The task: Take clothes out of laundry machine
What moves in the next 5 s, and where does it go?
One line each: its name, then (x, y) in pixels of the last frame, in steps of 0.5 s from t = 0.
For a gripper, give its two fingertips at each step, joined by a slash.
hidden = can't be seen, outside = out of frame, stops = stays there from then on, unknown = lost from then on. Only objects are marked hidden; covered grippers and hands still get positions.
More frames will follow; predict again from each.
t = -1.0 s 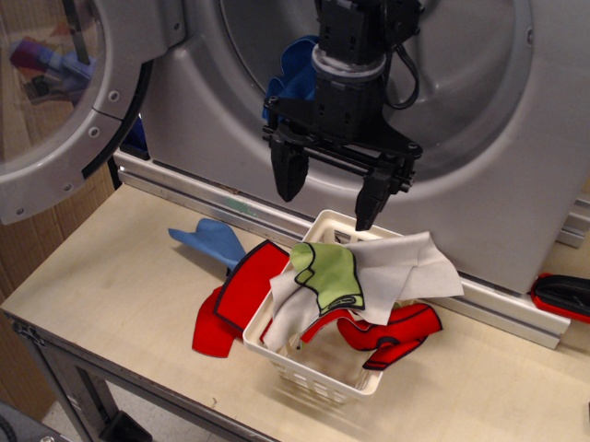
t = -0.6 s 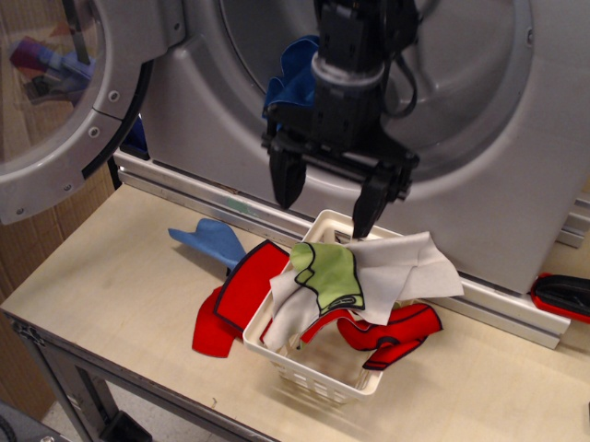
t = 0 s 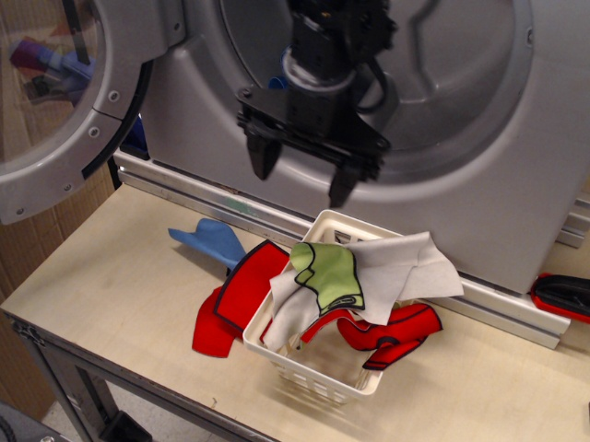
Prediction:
blue cloth: (307, 97) (307, 97) (307, 97) (312, 105) (316, 108) (276, 99) (328, 118) (347, 217) (350, 272) (343, 275) (336, 279)
green cloth with black trim: (329, 275) (329, 275) (329, 275) (329, 275) (329, 275) (329, 275) (329, 275) (328, 279) (332, 311) (329, 317) (325, 323)
white cloth: (367, 281) (367, 281) (367, 281) (367, 281) (367, 281) (367, 281) (367, 281) (366, 283) (360, 289) (357, 291) (353, 292)
red cloth with black trim: (383, 333) (383, 333) (383, 333) (383, 333) (383, 333) (383, 333) (383, 333) (383, 335) (368, 339) (363, 344) (358, 350)
black robot gripper: (262, 180)/(336, 207) (247, 113)/(317, 134) (258, 81)/(323, 103) (273, 100)/(327, 122) (282, 107)/(315, 127) (248, 130)/(265, 139) (296, 159)/(311, 166) (318, 264)/(334, 269) (310, 321)/(325, 325) (289, 306)/(324, 312) (267, 290)/(324, 298)

